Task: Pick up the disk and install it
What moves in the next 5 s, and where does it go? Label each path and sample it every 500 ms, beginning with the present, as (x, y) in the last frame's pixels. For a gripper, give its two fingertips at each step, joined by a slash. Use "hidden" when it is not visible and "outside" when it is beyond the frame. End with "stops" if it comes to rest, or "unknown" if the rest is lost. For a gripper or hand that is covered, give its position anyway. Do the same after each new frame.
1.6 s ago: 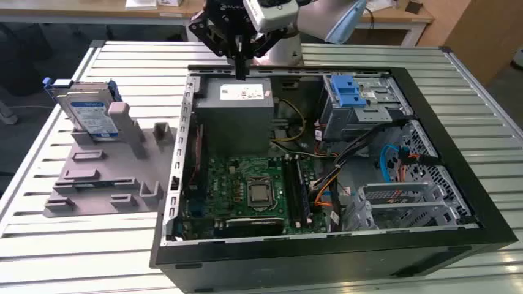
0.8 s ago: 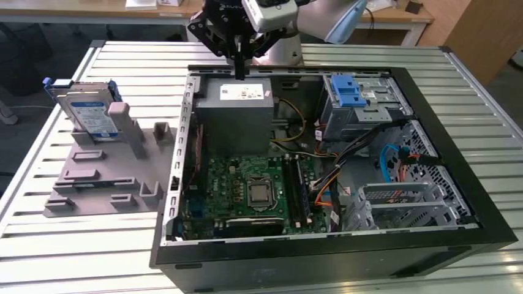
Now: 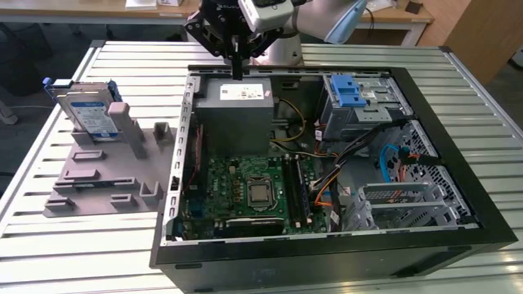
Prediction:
gripper: (241, 78)/(241, 78) (240, 79)/(239, 79) (239, 79)/(238, 79) (237, 79)/(237, 79) (235, 79)/(235, 79) (235, 79)/(234, 79) (234, 79)/(234, 79) (234, 79)/(233, 79) stops

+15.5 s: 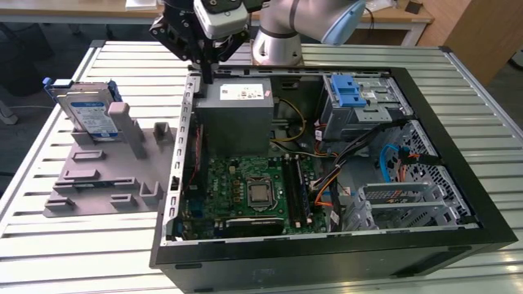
gripper: (212, 82)/(212, 82) (210, 83)/(209, 83) (205, 82)/(205, 82) (201, 82)/(200, 82) (196, 81)/(196, 81) (191, 81)/(191, 81) (185, 80)/(185, 80) (181, 79)/(181, 79) (177, 79)/(177, 79) (173, 78)/(172, 78) (169, 78)/(168, 78)

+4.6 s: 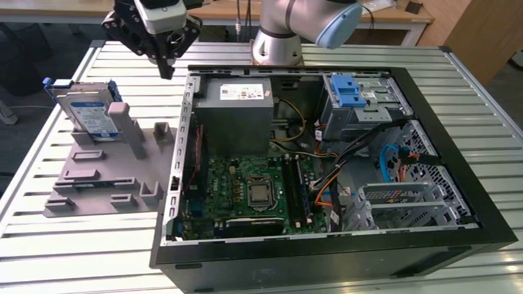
gripper: (172, 78)/(171, 78) (168, 78)/(168, 77) (164, 78)/(164, 77) (161, 78)/(161, 78) (158, 77)/(158, 77) (155, 77)/(154, 77) (152, 77)/(151, 77) (149, 77)/(149, 77) (146, 77)/(146, 77) (143, 77)/(143, 77) (140, 78)/(140, 78)

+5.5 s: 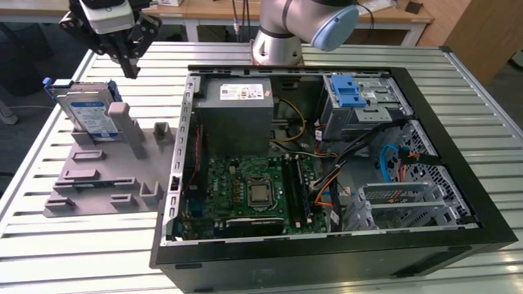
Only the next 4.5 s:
gripper: (137, 78)/(136, 78) (134, 78)/(133, 78) (131, 78)/(130, 78) (127, 78)/(127, 78) (124, 79)/(124, 79) (121, 79)/(120, 79) (117, 79)/(117, 79) (113, 79)/(112, 79) (108, 79)/(108, 79) (103, 79)/(103, 79)

